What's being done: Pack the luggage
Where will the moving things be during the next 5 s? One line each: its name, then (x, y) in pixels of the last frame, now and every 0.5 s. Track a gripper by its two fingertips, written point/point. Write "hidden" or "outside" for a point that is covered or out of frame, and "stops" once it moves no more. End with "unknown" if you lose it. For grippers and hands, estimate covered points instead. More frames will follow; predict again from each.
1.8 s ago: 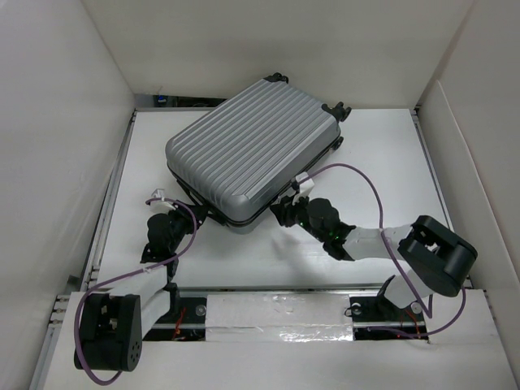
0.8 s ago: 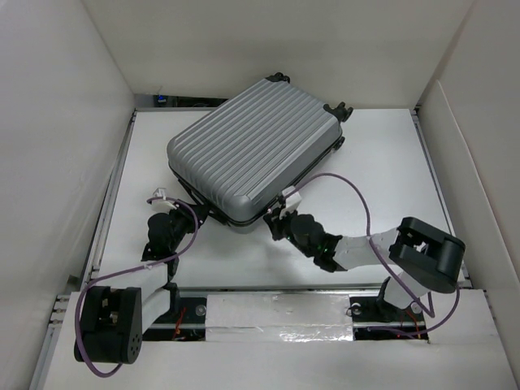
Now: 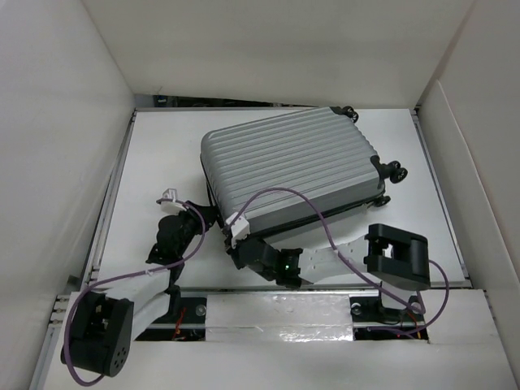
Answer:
silver ribbed suitcase: (292, 172) (294, 173) (293, 170) (280, 162) (267, 155) (266, 154) (266, 154) (266, 154) (266, 154) (267, 148) (270, 147)
robot's left gripper: (215, 209)/(218, 207) (220, 212)/(223, 210) (226, 217)/(230, 215) (228, 217)/(232, 216) (230, 221)/(246, 225) (215, 171)/(220, 170) (170, 82)/(179, 72) (194, 146)/(204, 137) (200, 161)/(208, 151) (200, 183)/(208, 175) (199, 183)/(207, 176)
robot's right gripper: (224, 245)/(225, 244) (251, 256)/(253, 253) (340, 203)/(340, 203) (328, 167)/(328, 167) (339, 150)/(345, 153) (344, 160)/(344, 160) (339, 168)/(339, 168) (335, 170)/(335, 170) (321, 160)/(321, 160) (317, 146)/(319, 146) (331, 160)/(340, 163)

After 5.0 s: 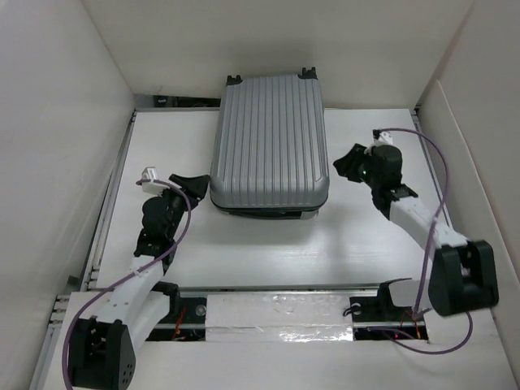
silver ribbed suitcase: (270, 147) (270, 147) (270, 147) (270, 145) (271, 144) (267, 145) (266, 145) (263, 148) (258, 151) (253, 153) (252, 153)
robot's left gripper: (199, 183)/(207, 176) (202, 198)/(203, 198) (215, 224)/(224, 220) (233, 226)/(244, 225) (235, 217)/(247, 215) (248, 216)/(259, 215) (258, 217)/(268, 216) (238, 210)/(253, 211) (208, 174)/(228, 166) (190, 150)/(212, 137) (164, 124)/(182, 107)
robot's right gripper: (334, 162)/(341, 164) (320, 214)/(320, 214) (312, 221)/(320, 221) (313, 208)/(316, 207) (314, 205)/(314, 205) (299, 213)/(299, 213) (278, 215)/(278, 215) (261, 214)/(261, 214) (212, 211)/(212, 211) (199, 240)/(219, 227) (311, 171)/(311, 171)

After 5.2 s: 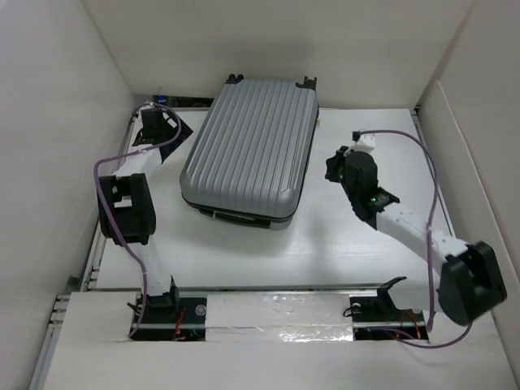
silver ribbed suitcase: (252, 153) (257, 153) (279, 155) (285, 170) (267, 174) (263, 175) (263, 175) (264, 175) (263, 175) (261, 176) (260, 180)
robot's left gripper: (174, 147)/(191, 131) (192, 164)/(205, 147) (212, 195)/(229, 180) (218, 214)/(242, 203) (161, 144)/(176, 124) (168, 147)/(178, 124) (178, 142)/(185, 120) (182, 133)/(185, 119) (176, 125)/(180, 110) (171, 117)/(177, 101) (167, 141)/(173, 125)
robot's right gripper: (328, 159)/(328, 159) (307, 157)/(307, 157) (321, 145)/(321, 145) (326, 147)/(328, 147) (309, 134)/(328, 135) (336, 155)/(340, 155) (336, 156)/(343, 156) (336, 157)/(344, 157) (335, 157)/(342, 157) (331, 153)/(342, 153) (328, 154)/(347, 155)

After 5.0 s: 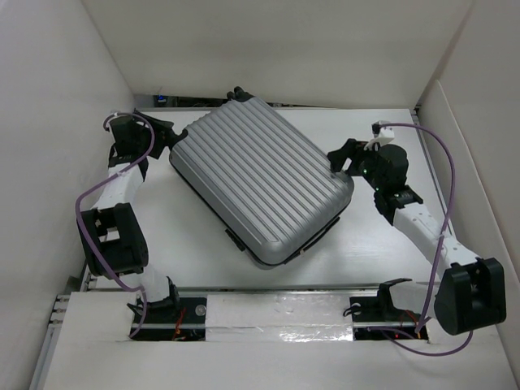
silver ribbed suitcase: (260, 180) (260, 180) (260, 180) (260, 180) (261, 179) (263, 179) (266, 177) (269, 160) (268, 154) (273, 153) (276, 149)
robot's left gripper: (167, 140)/(172, 124) (162, 146)/(172, 122) (160, 135)/(161, 134) (206, 213)/(207, 213) (214, 225)/(222, 223) (224, 228)/(232, 227) (232, 228)/(240, 227) (263, 231)/(272, 231) (279, 238)/(290, 240) (297, 226)/(308, 228) (269, 228)/(289, 231)
robot's right gripper: (328, 154)/(346, 155) (336, 164)/(340, 163) (303, 236)/(303, 236) (299, 259)/(303, 256) (302, 248)/(309, 245) (297, 250)/(304, 245) (303, 246)/(303, 246) (325, 216)/(325, 216) (324, 216)/(324, 216) (305, 235)/(305, 235) (294, 227)/(294, 227)

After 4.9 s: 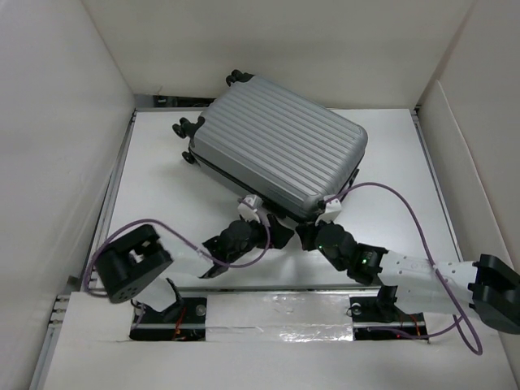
silver ribbed suitcase: (276, 149) (275, 149) (276, 149) (276, 149) (277, 151) (278, 158) (300, 166) (297, 164) (309, 164) (314, 163) (321, 167)
robot's left gripper: (275, 228)/(294, 230) (204, 157)/(223, 143) (169, 128)/(182, 105) (180, 131)/(193, 110) (184, 125)/(191, 111) (180, 152)/(185, 139) (213, 180)/(222, 171) (203, 192)/(212, 182) (224, 185)/(236, 178) (232, 186)/(243, 181) (226, 183)/(238, 177)
robot's right gripper: (295, 228)/(295, 228) (292, 228)/(292, 228) (292, 228)/(292, 228) (291, 229)/(291, 229) (291, 229)/(291, 229) (297, 230)/(297, 230) (266, 226)/(266, 226) (264, 222)/(264, 222) (305, 218)/(305, 218) (310, 223)/(310, 223) (285, 223)/(285, 223)

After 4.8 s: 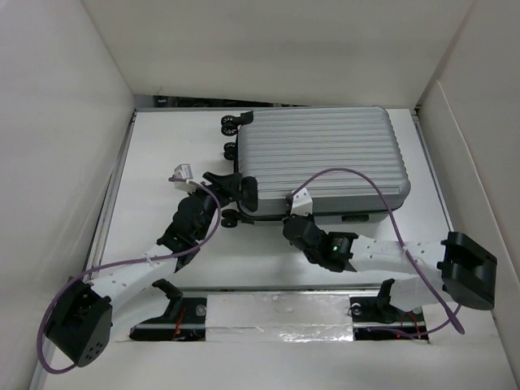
silver ribbed suitcase: (319, 165) (323, 170) (325, 172) (323, 162) (324, 157) (327, 156) (333, 156) (340, 159) stops
robot's left gripper: (229, 181)/(240, 174) (224, 183)/(232, 178) (231, 180)/(232, 180) (228, 198)/(247, 195) (236, 196)/(254, 193) (235, 185)/(248, 184) (240, 182)/(248, 182) (240, 182)/(248, 183) (254, 195)/(269, 205) (262, 182)/(278, 198) (268, 187)/(282, 204)
robot's right gripper: (287, 223)/(287, 223) (298, 229)/(298, 229) (317, 231)/(317, 231) (304, 211)/(304, 211) (306, 210)/(306, 210) (309, 213)/(309, 213) (315, 211)/(315, 211) (335, 214)/(335, 214) (326, 211)/(326, 211) stops

